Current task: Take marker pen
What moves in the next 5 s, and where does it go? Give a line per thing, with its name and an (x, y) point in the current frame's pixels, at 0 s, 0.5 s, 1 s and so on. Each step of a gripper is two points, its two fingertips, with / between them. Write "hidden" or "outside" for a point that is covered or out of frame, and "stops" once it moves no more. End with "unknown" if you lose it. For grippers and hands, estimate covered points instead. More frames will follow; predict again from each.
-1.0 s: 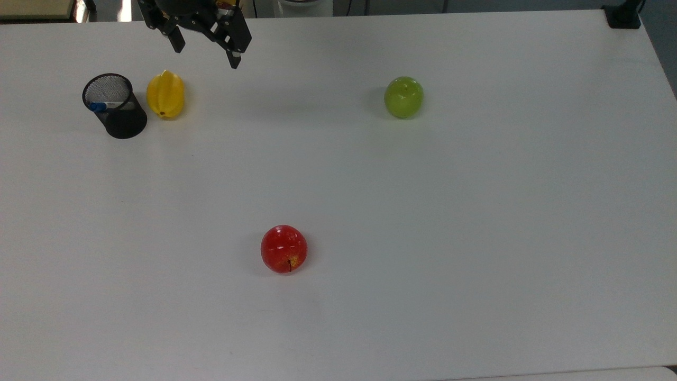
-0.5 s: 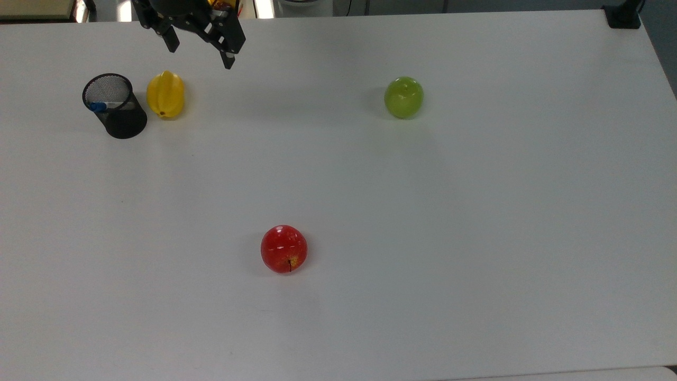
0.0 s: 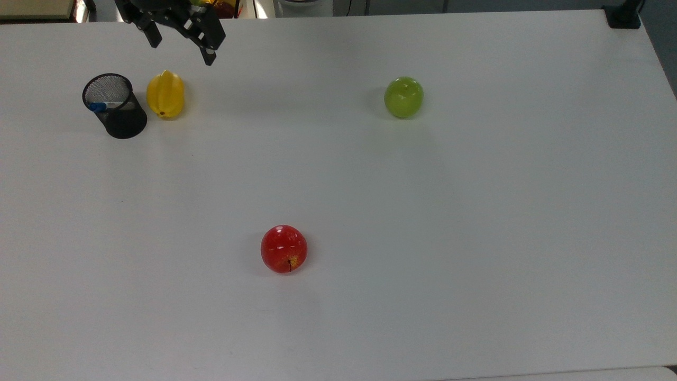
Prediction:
white marker pen with blue cap: (110, 107) (110, 107) (110, 107) (110, 107) (110, 107) (110, 107) (111, 106) (87, 97) (79, 77) (126, 68) (205, 76)
gripper: (160, 45)/(210, 61) (139, 48)/(188, 64) (101, 60)/(146, 79) (71, 64)/(111, 82) (77, 93)/(115, 108) (88, 105)/(113, 113) (96, 109)/(105, 111) (70, 100)/(78, 102) (45, 76)/(54, 78) (103, 63)/(113, 64) (189, 78)/(199, 78)

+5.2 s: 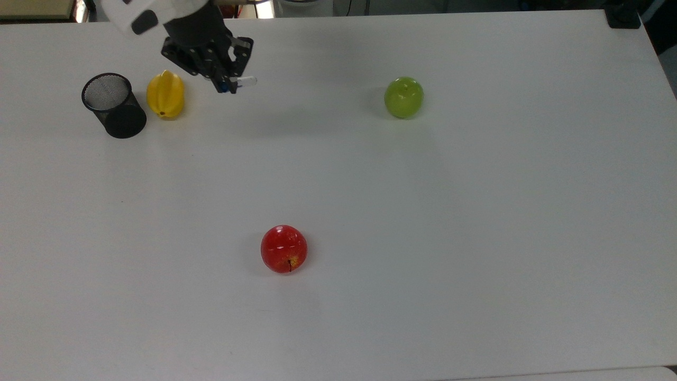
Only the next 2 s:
white marker pen with blue cap: (238, 83) (291, 104) (314, 119) (310, 136) (302, 137)
gripper: (223, 88)/(232, 88) (284, 114)/(293, 114) (312, 130)/(320, 129) (306, 141)/(335, 140) (282, 134)/(329, 138)

